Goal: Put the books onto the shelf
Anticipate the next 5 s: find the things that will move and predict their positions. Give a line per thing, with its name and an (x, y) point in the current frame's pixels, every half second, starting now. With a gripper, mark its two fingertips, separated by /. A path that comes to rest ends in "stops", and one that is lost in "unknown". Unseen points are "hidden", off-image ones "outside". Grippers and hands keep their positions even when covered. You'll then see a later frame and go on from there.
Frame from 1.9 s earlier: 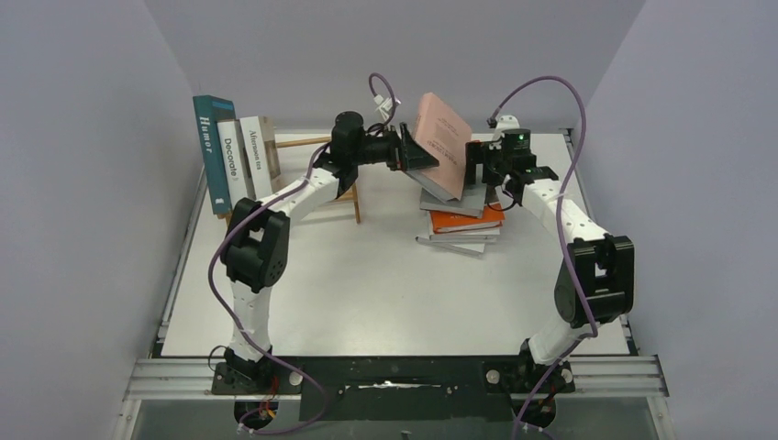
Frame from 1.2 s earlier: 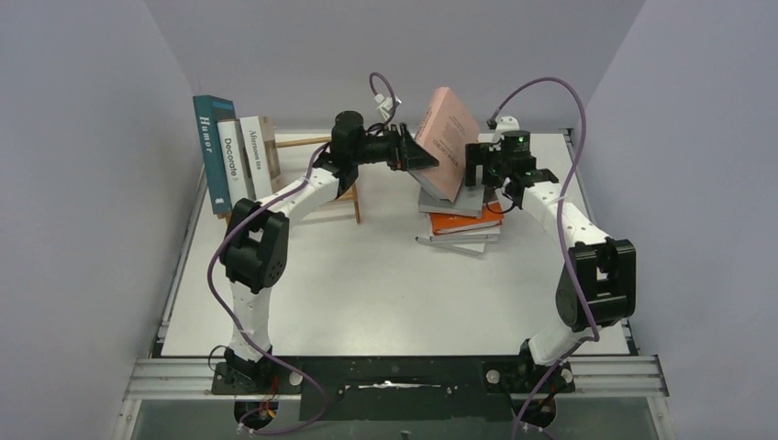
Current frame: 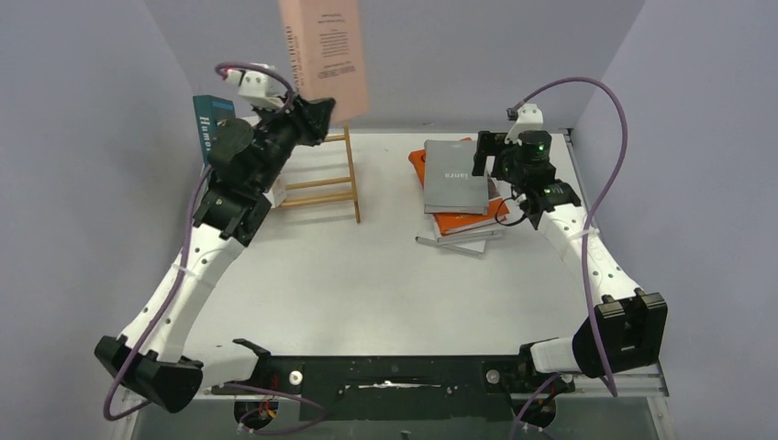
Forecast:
pink book: (325, 55) (292, 122) (281, 139) (274, 149) (277, 158) stops
robot's left gripper: (322, 98)/(331, 99) (290, 161)/(299, 160) (277, 170)/(286, 169) (274, 176)/(283, 175) (268, 176)/(287, 174) (258, 155)/(280, 152) (316, 91)/(346, 93) (387, 145)/(406, 145) (406, 167)/(423, 165) (414, 180)/(431, 178) (418, 179)/(435, 176)
robot's right gripper: (475, 157)/(511, 155) (473, 162)/(509, 161) (471, 167)/(506, 166) (471, 167)/(506, 166) (471, 167)/(506, 166) (471, 167)/(506, 166) (482, 168)/(517, 171) (500, 172)/(534, 179) (495, 177)/(528, 183) (491, 182)/(524, 187) (486, 182)/(519, 186)

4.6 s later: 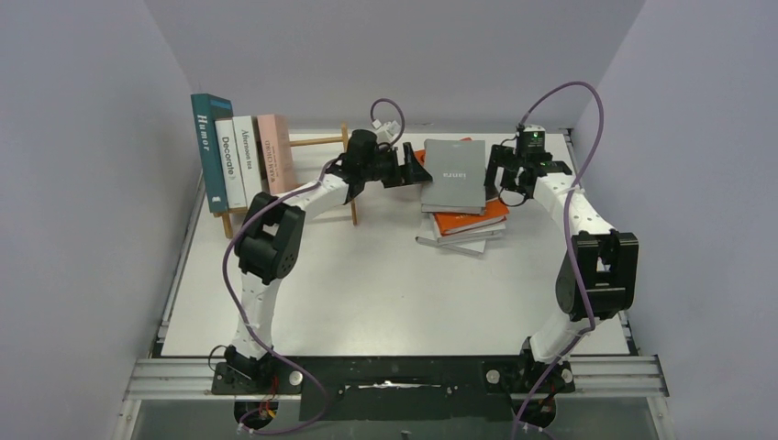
grey book: (453, 176) (451, 175) (446, 175) (443, 174) (439, 172) (418, 156) (369, 120) (319, 83) (298, 144) (293, 151) (289, 155)
robot's left gripper: (415, 181)/(432, 178) (419, 179)/(435, 176) (419, 187)/(435, 183) (422, 183)/(436, 179) (425, 191)/(436, 186) (426, 191)/(433, 188) (418, 168)/(421, 168) (330, 114)/(336, 114) (298, 170)/(305, 169) (290, 180)/(297, 179) (291, 180)/(298, 178)
robot's right gripper: (490, 182)/(523, 187) (485, 182)/(517, 185) (480, 181)/(513, 184) (477, 181)/(509, 181) (468, 179)/(500, 178) (465, 177)/(497, 175) (461, 166)/(495, 165) (471, 170)/(506, 171) (470, 178)/(505, 179) (468, 184)/(502, 185) (467, 183)/(501, 185)

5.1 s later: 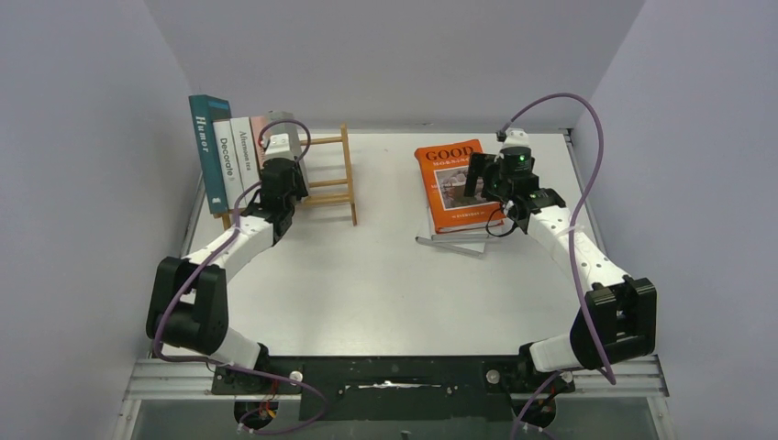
orange book: (461, 186) (461, 186) (461, 186) (461, 186) (461, 186) (459, 185) (456, 185) (446, 185) (443, 182) (439, 167) (392, 115)
robot's left gripper: (291, 179)/(298, 178) (271, 170)/(292, 167) (287, 119)/(309, 117) (387, 168)/(409, 169) (404, 184)/(424, 182) (408, 194)/(428, 192) (417, 190)/(436, 188) (422, 194)/(439, 190) (420, 189)/(434, 187) (433, 180)/(434, 180) (397, 115)/(399, 115)
robot's right gripper: (467, 183)/(501, 185) (464, 184)/(498, 185) (471, 178)/(505, 181) (492, 174)/(525, 182) (497, 180)/(529, 189) (498, 179)/(529, 189) (491, 179)/(522, 188) (481, 182)/(512, 188) (477, 183)/(508, 187) (473, 184)/(505, 187) (483, 171)/(516, 177)

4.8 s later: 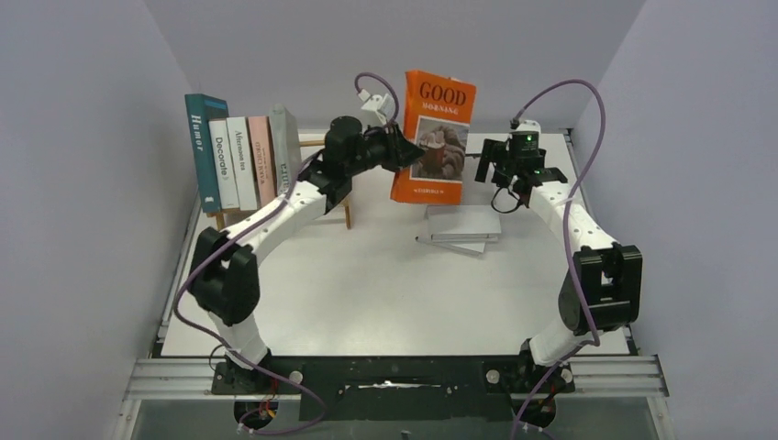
orange book: (434, 137) (312, 72) (298, 122) (301, 131) (303, 139) stops
robot's left gripper: (423, 149)/(424, 149) (314, 90)/(316, 91) (296, 135)/(298, 135) (300, 158)/(302, 158) (294, 157)/(309, 157) (278, 130)/(303, 128) (351, 93)/(383, 99) (392, 155)/(417, 157) (406, 189)/(427, 188) (412, 201)/(431, 198) (423, 196)/(440, 194)
robot's right gripper: (481, 173)/(515, 178) (483, 177)/(516, 183) (483, 183)/(516, 188) (482, 183)/(515, 189) (481, 184)/(513, 189) (479, 184)/(512, 189) (496, 184)/(528, 193) (502, 191)/(534, 201) (498, 195)/(529, 205) (497, 196)/(528, 206) (489, 199)/(520, 207)

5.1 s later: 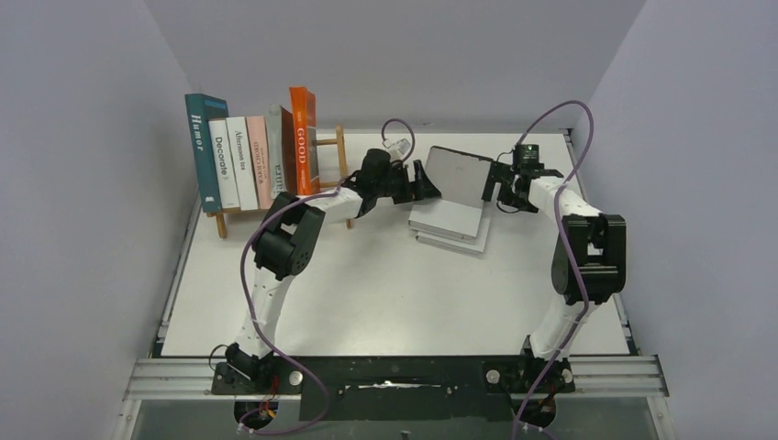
beige and white book: (452, 194) (447, 192) (444, 180) (443, 164) (402, 93) (320, 81) (316, 111) (314, 130) (316, 139) stops
robot's left gripper: (424, 197)/(441, 194) (424, 200)/(441, 196) (429, 184)/(439, 183) (429, 179)/(434, 179) (373, 94)/(381, 97) (317, 110)/(327, 111) (308, 126)/(318, 127) (310, 145)/(319, 146) (314, 157)/(322, 157) stops
robot's right gripper: (486, 200)/(516, 207) (481, 197)/(511, 202) (471, 196)/(502, 200) (474, 197)/(505, 202) (481, 190)/(513, 195) (480, 192)/(512, 198) stops

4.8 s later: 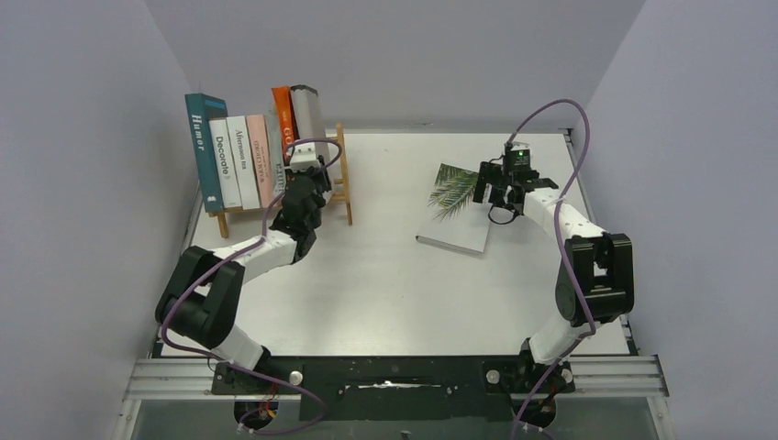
robot's left gripper: (311, 160)/(319, 159) (309, 162)/(329, 160) (295, 128)/(324, 125) (355, 102)/(388, 107) (391, 153)/(418, 160) (405, 187)/(429, 192) (407, 199)/(430, 203) (415, 201)/(436, 203) (430, 205)/(450, 207) (433, 211)/(452, 212) (450, 192)/(467, 196)
robot's right gripper: (478, 198)/(510, 203) (478, 199)/(510, 204) (477, 199)/(509, 204) (496, 200)/(528, 210) (503, 198)/(535, 209) (506, 206)/(537, 217) (501, 209)/(532, 220) (496, 215)/(527, 225) (491, 214)/(522, 223) (492, 212)/(522, 220) (486, 211)/(516, 218)

